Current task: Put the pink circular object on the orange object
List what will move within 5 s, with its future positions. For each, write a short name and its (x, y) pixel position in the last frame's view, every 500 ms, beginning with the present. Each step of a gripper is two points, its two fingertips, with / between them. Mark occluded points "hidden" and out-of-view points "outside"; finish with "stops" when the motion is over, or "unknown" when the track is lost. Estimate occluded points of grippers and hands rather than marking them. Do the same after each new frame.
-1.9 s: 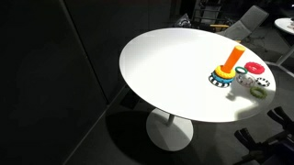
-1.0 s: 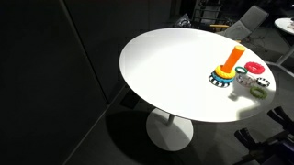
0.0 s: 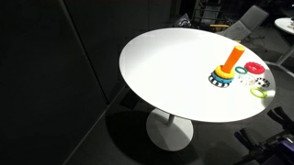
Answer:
gripper: outside outside outside outside outside outside outside/(282, 53) (286, 55)/(270, 56) (282, 59)/(266, 61) (281, 59)/(266, 61) (279, 59)/(264, 62)

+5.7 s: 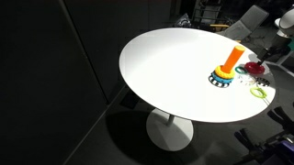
pink ring: (254, 68) (255, 68) (256, 67) (257, 67) (257, 67) (257, 67) (259, 68) (261, 68) (261, 63) (257, 54) (251, 45)
gripper: (274, 62)/(259, 65) (268, 65)/(260, 67) (265, 64)/(262, 65) (265, 64)/(262, 64) (271, 62)/(259, 65) (274, 64)/(259, 66) (274, 66)/(261, 68) (269, 68)/(264, 69) (269, 63)/(264, 64) (264, 54)/(259, 55) (258, 45)/(253, 46)

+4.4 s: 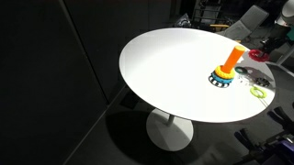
pink ring: (259, 55) (252, 46) (248, 38) (242, 32) (235, 33) (229, 39) (228, 40) (233, 32) (241, 31) (249, 30) (255, 30)
gripper: (265, 56)/(261, 57) (259, 47)/(254, 48) (255, 38)/(250, 39) (249, 32)/(244, 33) (241, 33)/(236, 34) (235, 40)/(231, 41) (233, 41)/(229, 42) (239, 32)/(235, 34) (249, 30)/(245, 31) (255, 30)/(251, 31) (260, 30)/(256, 31)

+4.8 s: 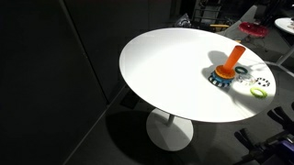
pink ring: (254, 29) (257, 30) (257, 30) (257, 31) (257, 32) (253, 34) (249, 38) (245, 41) (243, 42) stops
gripper: (258, 30)/(254, 31) (261, 30)/(258, 32) (262, 31)/(258, 32) (262, 32)/(258, 33) (261, 32)/(258, 33) (257, 34)/(254, 35) (253, 38)/(250, 39) (250, 40)/(246, 42) (248, 41)/(244, 43) (245, 42)/(242, 44) (248, 42)/(244, 44)

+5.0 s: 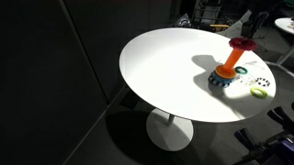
pink ring: (243, 44) (243, 44) (240, 46) (238, 48) stops
gripper: (248, 42)/(244, 44) (247, 42)/(244, 45) (251, 39)/(241, 46) (252, 39)/(241, 47) (254, 37)/(242, 45) (259, 34)/(247, 42) (262, 34)/(250, 43) (263, 33)/(251, 41) (264, 35)/(251, 43) (264, 37)/(252, 45) (264, 39)/(252, 47)

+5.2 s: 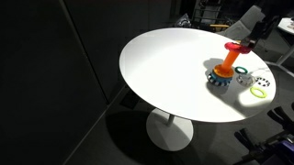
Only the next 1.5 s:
pink ring: (237, 48) (235, 53) (228, 63) (226, 67)

